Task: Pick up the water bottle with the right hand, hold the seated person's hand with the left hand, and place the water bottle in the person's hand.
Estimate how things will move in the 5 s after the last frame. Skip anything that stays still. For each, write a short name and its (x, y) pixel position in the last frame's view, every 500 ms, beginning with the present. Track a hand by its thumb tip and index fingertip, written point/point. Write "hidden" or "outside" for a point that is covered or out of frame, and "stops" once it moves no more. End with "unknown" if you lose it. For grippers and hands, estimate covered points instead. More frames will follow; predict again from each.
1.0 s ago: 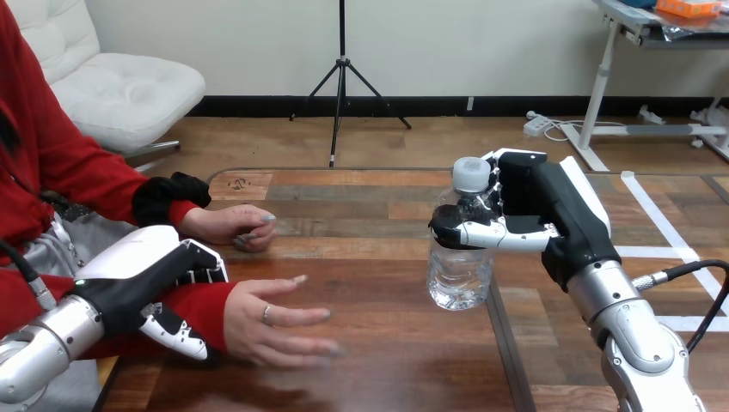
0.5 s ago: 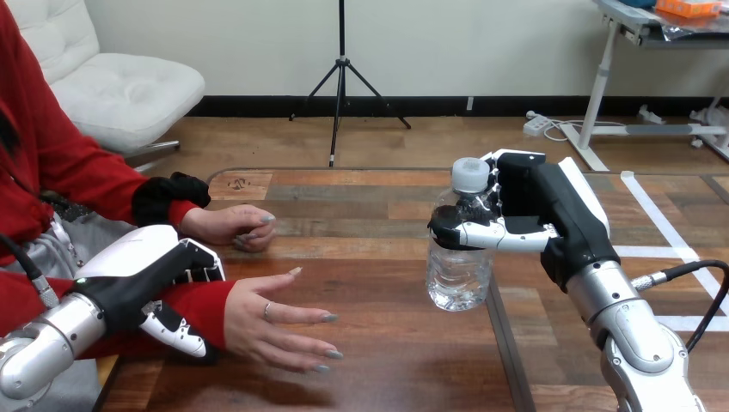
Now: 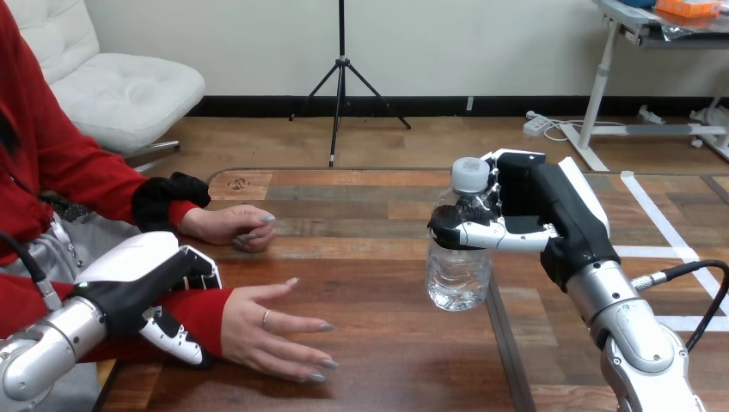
clear plastic water bottle: (462, 236) (459, 233) (447, 226) (428, 216) (409, 212) (394, 220) (378, 227) (366, 233) (351, 240) (336, 240) (327, 234)
left robot hand: (206, 363)/(218, 291) (207, 365)/(218, 293) (208, 365)/(218, 294) (210, 365)/(220, 293) (214, 363)/(225, 291) (222, 359)/(234, 286) (231, 356)/(244, 281) (238, 352)/(251, 278) (244, 346)/(257, 271) (251, 341)/(263, 265) (256, 338)/(268, 263)
right robot hand: (435, 231)/(460, 189) (431, 229)/(456, 187) (419, 223)/(444, 180) (401, 213)/(426, 170) (382, 209)/(407, 166) (366, 218)/(390, 172) (350, 226)/(374, 179) (338, 234)/(361, 184) (323, 243)/(345, 189) (308, 244)/(329, 185) (299, 240)/(319, 178)
person's right hand with ring: (296, 280)/(331, 327) (296, 282)/(331, 324) (297, 282)/(332, 323) (298, 282)/(333, 323) (302, 279)/(338, 322) (310, 273)/(348, 322) (318, 267)/(358, 322) (323, 262)/(363, 322) (323, 262)/(364, 314) (320, 262)/(359, 302) (314, 261)/(349, 296)

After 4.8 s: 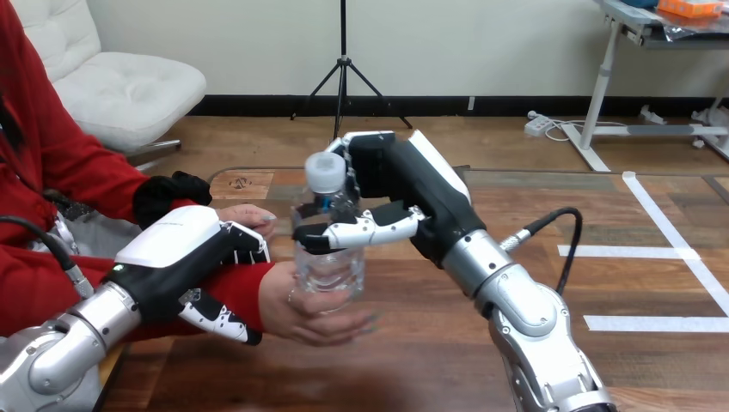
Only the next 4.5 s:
clear plastic water bottle: (328, 232) (326, 236) (324, 240) (322, 242) (320, 240) (320, 235) (321, 225) (323, 215) (330, 203) (340, 190)
left robot hand: (255, 338)/(267, 263) (258, 338)/(270, 262) (261, 338)/(273, 262) (264, 338)/(275, 260) (266, 338)/(278, 259) (268, 334)/(280, 255) (272, 328)/(283, 246) (276, 322)/(286, 238) (285, 315)/(295, 220) (298, 307)/(308, 196)
right robot hand: (300, 238)/(319, 176) (297, 244)/(319, 181) (295, 249)/(319, 185) (292, 250)/(317, 186) (291, 250)/(315, 185) (291, 246)/(314, 180) (296, 240)/(316, 172) (301, 233)/(317, 164) (330, 217)/(335, 156) (376, 194)/(363, 149)
person's right hand with ring: (316, 261)/(350, 295) (312, 261)/(348, 298) (309, 261)/(347, 302) (307, 260)/(345, 303) (306, 259)/(343, 303) (307, 255)/(344, 299) (310, 247)/(351, 288) (313, 239)/(357, 277) (318, 229)/(365, 265) (325, 218)/(372, 251)

